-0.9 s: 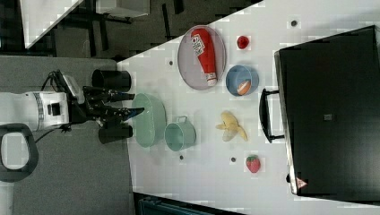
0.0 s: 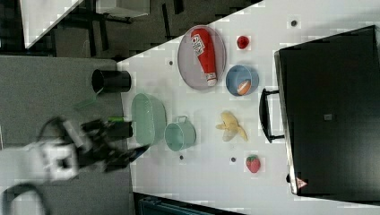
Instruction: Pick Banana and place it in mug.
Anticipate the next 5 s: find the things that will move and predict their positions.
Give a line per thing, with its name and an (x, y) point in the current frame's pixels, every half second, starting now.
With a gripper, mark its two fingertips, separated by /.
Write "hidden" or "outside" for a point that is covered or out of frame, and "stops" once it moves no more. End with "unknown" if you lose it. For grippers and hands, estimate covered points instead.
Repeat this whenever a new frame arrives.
peeled yellow toy banana: (232, 126) (232, 126) (232, 126) (231, 126) (225, 127) (219, 127) (200, 133) (172, 144) (144, 155) (156, 150) (168, 144)
robot gripper: (149, 146)/(131, 126) (190, 142)/(172, 125) (230, 138)/(213, 124) (240, 136)/(224, 124) (233, 134)/(219, 125) (225, 132)/(213, 126) (205, 138)/(194, 131) (176, 149)/(166, 141) (147, 161)/(137, 151) (156, 156)/(146, 144) (165, 151)/(155, 137)

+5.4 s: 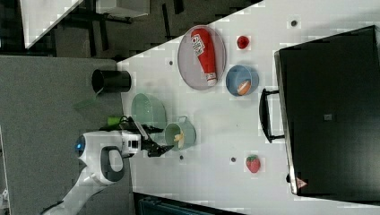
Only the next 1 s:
robot gripper: (173, 146)/(163, 130) (143, 140)/(134, 117) (125, 137)/(116, 109)

